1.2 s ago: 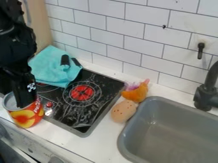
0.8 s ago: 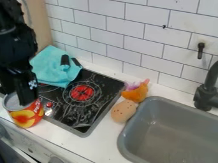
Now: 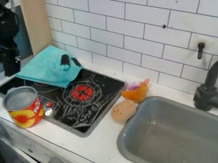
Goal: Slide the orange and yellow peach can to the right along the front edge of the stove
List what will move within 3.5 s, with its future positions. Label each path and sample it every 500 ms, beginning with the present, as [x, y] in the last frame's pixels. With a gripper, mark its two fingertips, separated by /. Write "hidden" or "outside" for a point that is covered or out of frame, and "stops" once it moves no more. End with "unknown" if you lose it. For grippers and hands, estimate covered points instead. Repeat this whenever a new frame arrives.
orange and yellow peach can: [24, 108] [24, 108] [24, 108] [24, 108] [42, 111] [61, 114] [63, 115] [65, 116]
black robot gripper: [13, 75]/[0, 69] [6, 78]/[2, 74] [1, 83]/[0, 78] [1, 91]/[0, 86] [18, 109]/[12, 103] [33, 123]/[23, 116] [27, 114]/[18, 108] [20, 104]/[13, 99]

